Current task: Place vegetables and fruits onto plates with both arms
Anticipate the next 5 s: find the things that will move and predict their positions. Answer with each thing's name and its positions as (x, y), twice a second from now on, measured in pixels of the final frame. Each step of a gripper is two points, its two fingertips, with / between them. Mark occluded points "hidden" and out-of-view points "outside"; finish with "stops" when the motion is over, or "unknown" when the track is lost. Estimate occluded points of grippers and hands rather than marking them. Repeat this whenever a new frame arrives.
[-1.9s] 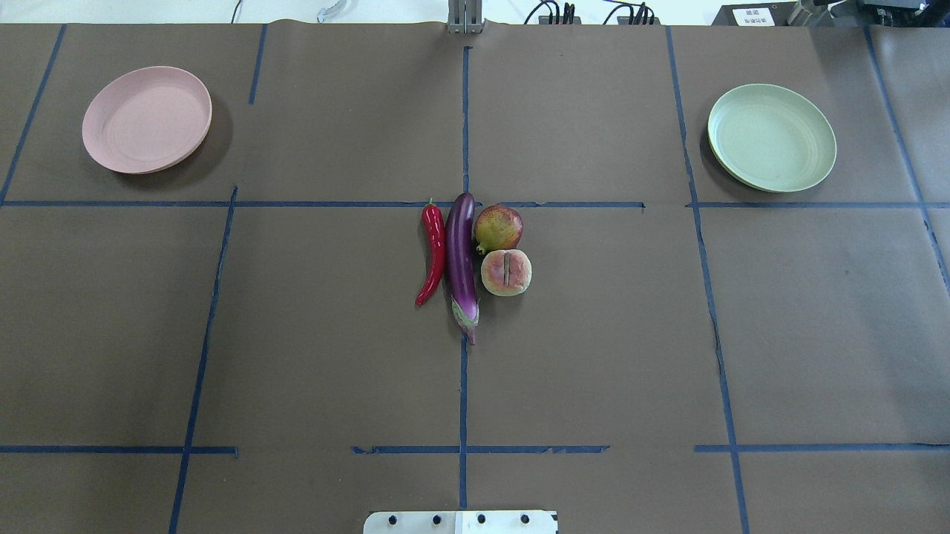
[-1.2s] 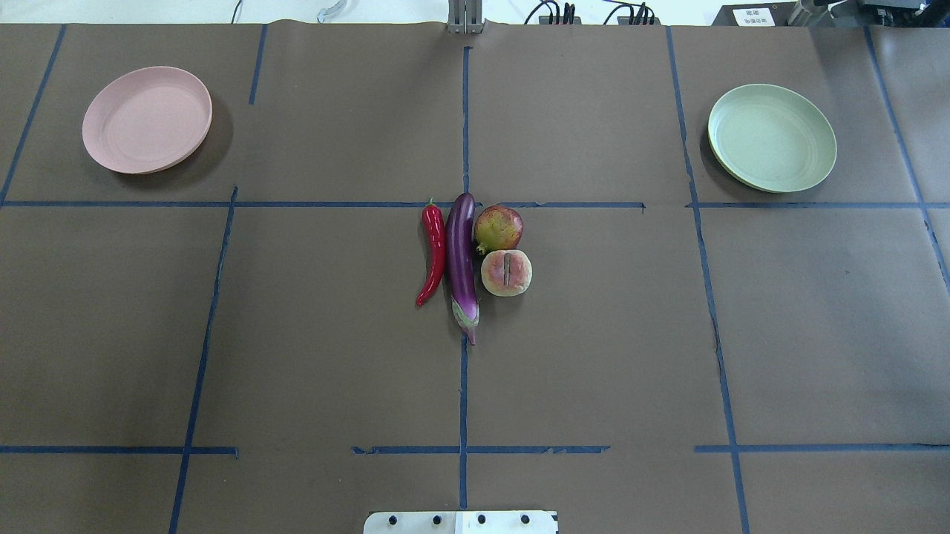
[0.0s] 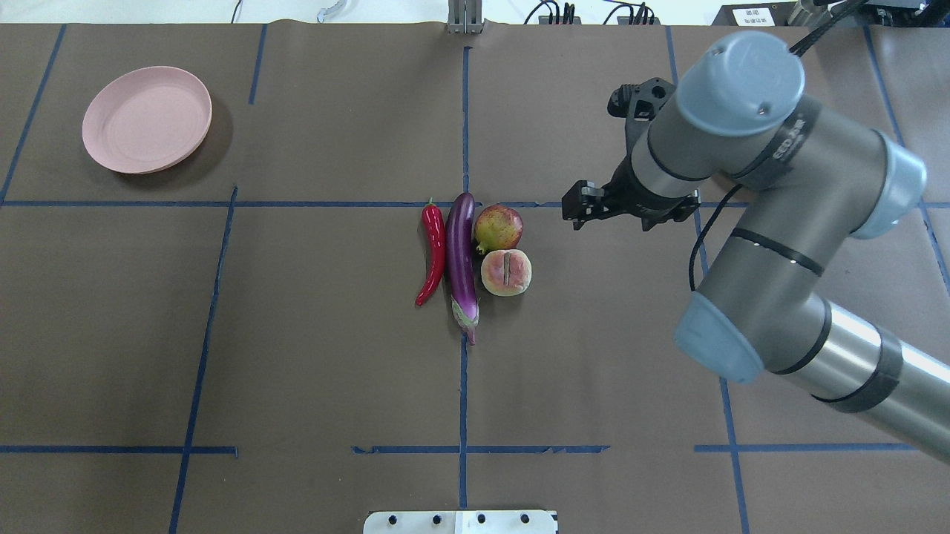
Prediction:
pale pink peach: (506, 273) (506, 273) (506, 273) (511, 269) (521, 262) (532, 254) (612, 217) (692, 179) (772, 142) (781, 143) (788, 145)
robot's right gripper: (580, 223)/(642, 224) (498, 244)/(557, 245) (477, 252)/(532, 253) (484, 267)/(538, 266) (484, 273)/(535, 271) (508, 251)/(559, 249) (605, 179)/(659, 170) (721, 142)/(771, 129) (747, 146)/(788, 134) (766, 149)/(805, 137) (773, 139)/(819, 126)

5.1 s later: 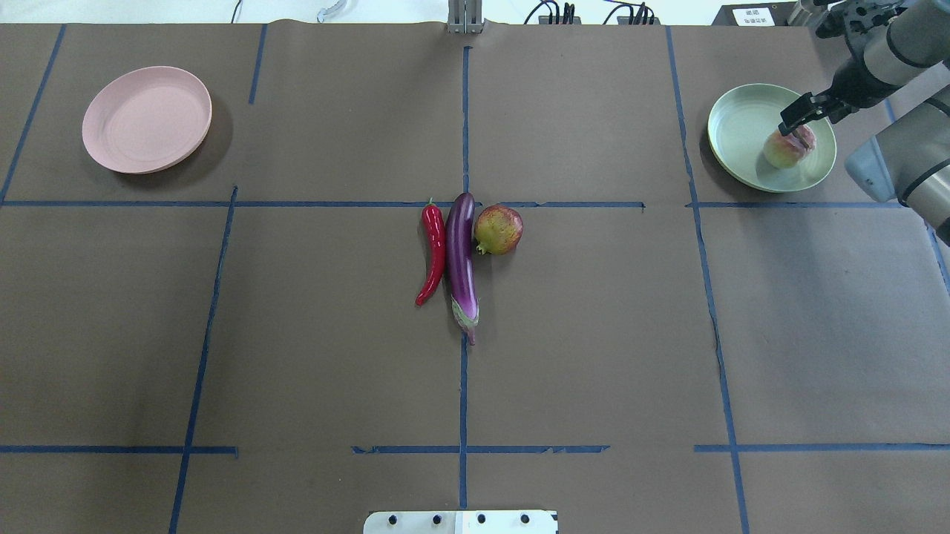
robot's left gripper: outside outside outside (156, 211)/(212, 217) (307, 291)/(370, 285) (392, 302)/(453, 289) (426, 291)/(483, 278) (434, 290)/(489, 278) (435, 292)/(489, 281) (447, 293)/(485, 285) (443, 283)/(463, 279)
robot's right gripper: (781, 131)/(827, 120) (830, 120)/(876, 112) (920, 159)/outside outside outside stops

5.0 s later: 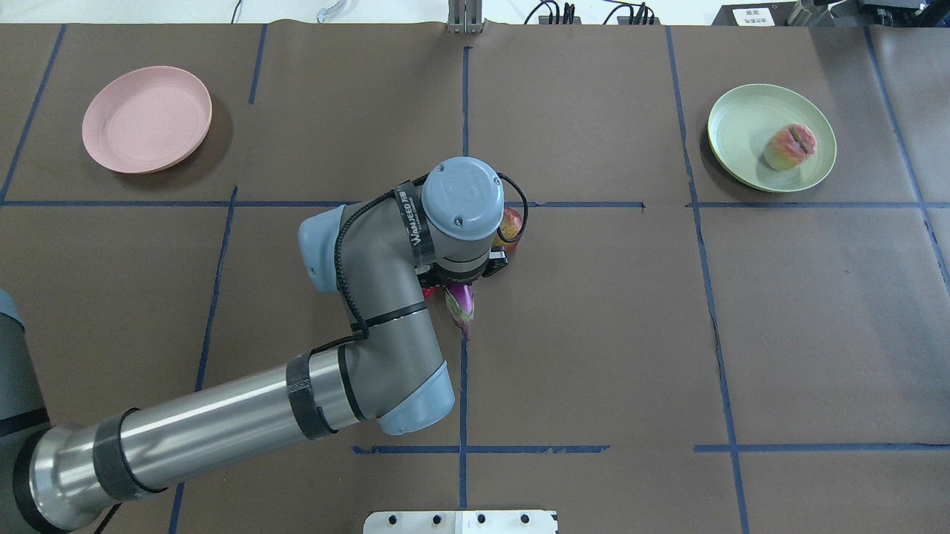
purple eggplant: (459, 258) (352, 172) (260, 112) (195, 100) (137, 92) stops
robot's left gripper: (446, 284)/(466, 280) (358, 216)/(380, 210) (238, 122)/(256, 118) (144, 89)/(162, 89) (125, 117)/(142, 116) (102, 135)/(147, 133) (37, 98)/(88, 98) outside outside stops
robot's right gripper: outside outside outside outside outside outside (857, 155)/(911, 147) (728, 165)/(781, 159) (625, 189)/(682, 184) (508, 204)/(568, 204) (471, 215)/(528, 216)

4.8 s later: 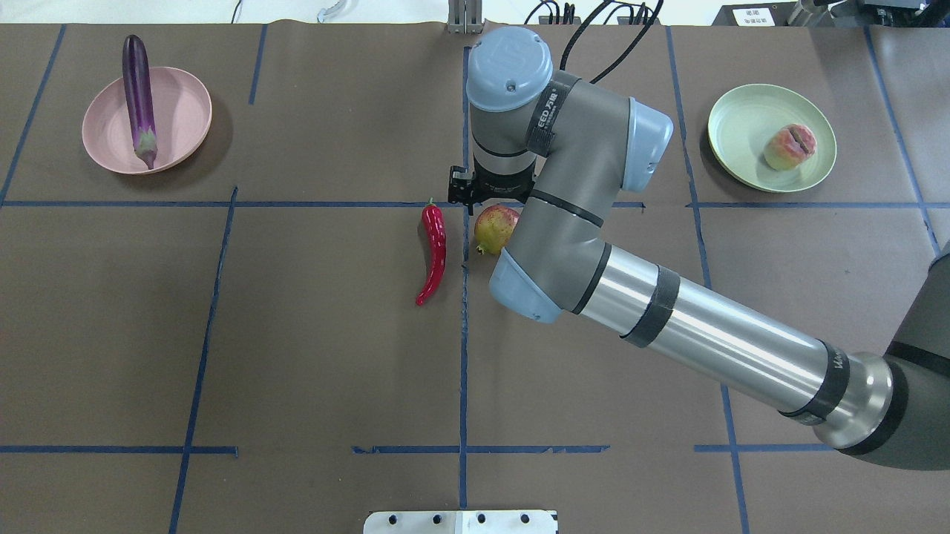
red-green pomegranate: (497, 228) (497, 228) (497, 228) (497, 228) (506, 216) (560, 155) (632, 143) (705, 131) (753, 124) (740, 131) (739, 132)
robot's right gripper: (475, 211)/(532, 213) (473, 223)/(528, 223) (468, 222)/(522, 222) (474, 230)/(526, 229) (478, 218)/(525, 218) (537, 154)/(585, 151) (658, 114)/(705, 104) (716, 121)/(758, 107) (733, 130)/(775, 116) (739, 112)/(786, 96) (817, 95)/(869, 81)

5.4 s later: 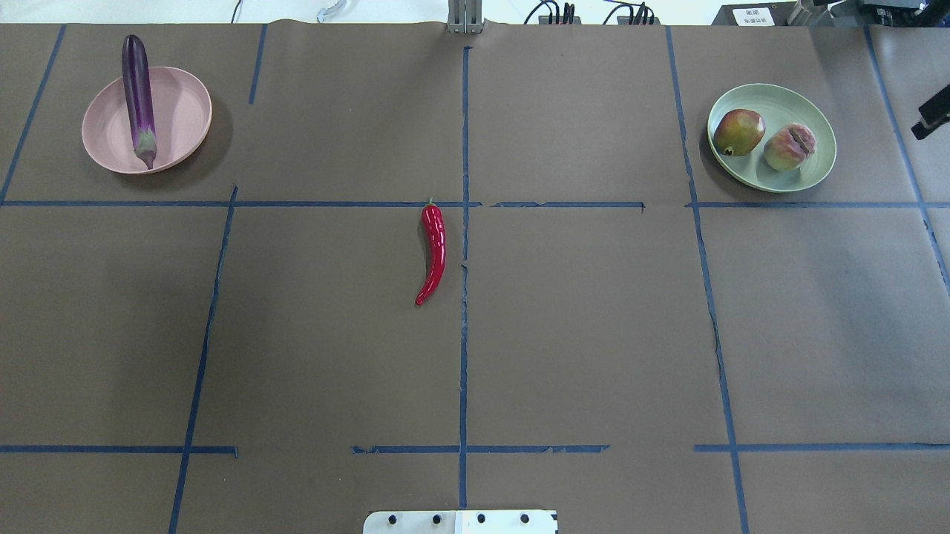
red chili pepper: (435, 254) (435, 254) (435, 254) (435, 254) (435, 254) (438, 249) (390, 198) (250, 133) (182, 117) (169, 118) (181, 110)
robot's left gripper: outside (74, 171)/(128, 180) (254, 223)/(312, 222) (383, 254)/(438, 246) (423, 254)/(470, 246) (432, 253)/(457, 249) (392, 201)/(406, 198) (243, 124)/(258, 120) (179, 121)/(194, 118) (135, 105)/(165, 105) (65, 88)/(121, 90)
robot's right gripper: (919, 139)/outside outside stops

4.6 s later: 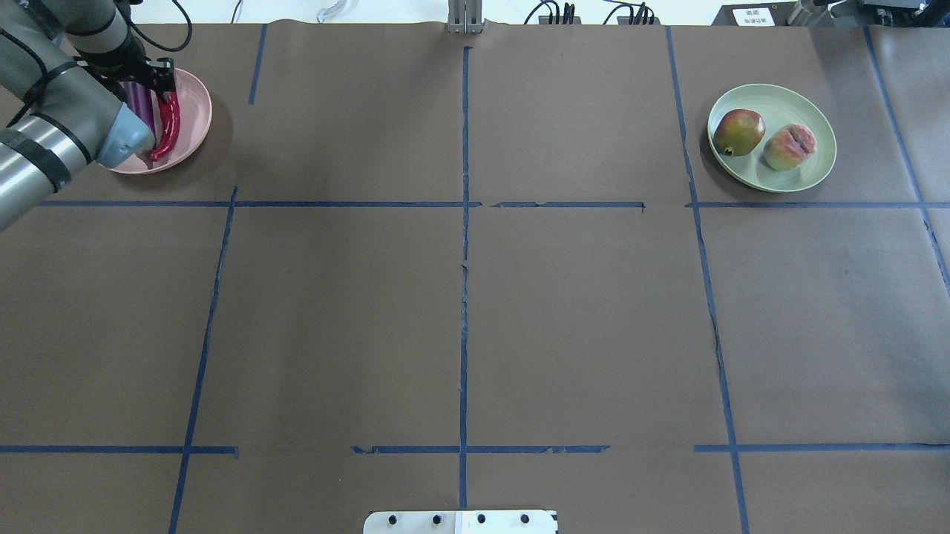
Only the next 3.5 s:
robot's left gripper: (130, 101)/(163, 101) (55, 90)/(112, 93) outside outside outside outside outside outside

